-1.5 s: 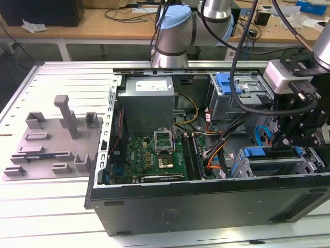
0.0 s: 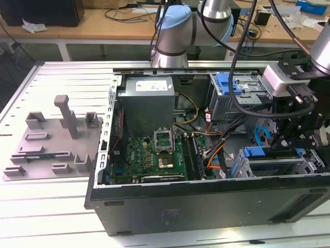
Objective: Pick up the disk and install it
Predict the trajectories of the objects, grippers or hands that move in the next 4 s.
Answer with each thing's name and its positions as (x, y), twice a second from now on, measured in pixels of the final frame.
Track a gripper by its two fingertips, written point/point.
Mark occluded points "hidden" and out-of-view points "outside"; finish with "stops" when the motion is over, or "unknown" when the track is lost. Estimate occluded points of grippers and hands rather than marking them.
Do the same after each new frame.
gripper: (275, 145)/(276, 148) (273, 142)/(278, 151) (274, 140)/(279, 148) (277, 135)/(282, 144) (281, 131)/(287, 140) (282, 132)/(288, 140) (282, 132)/(288, 140) (282, 132)/(287, 139) (285, 136)/(285, 136)

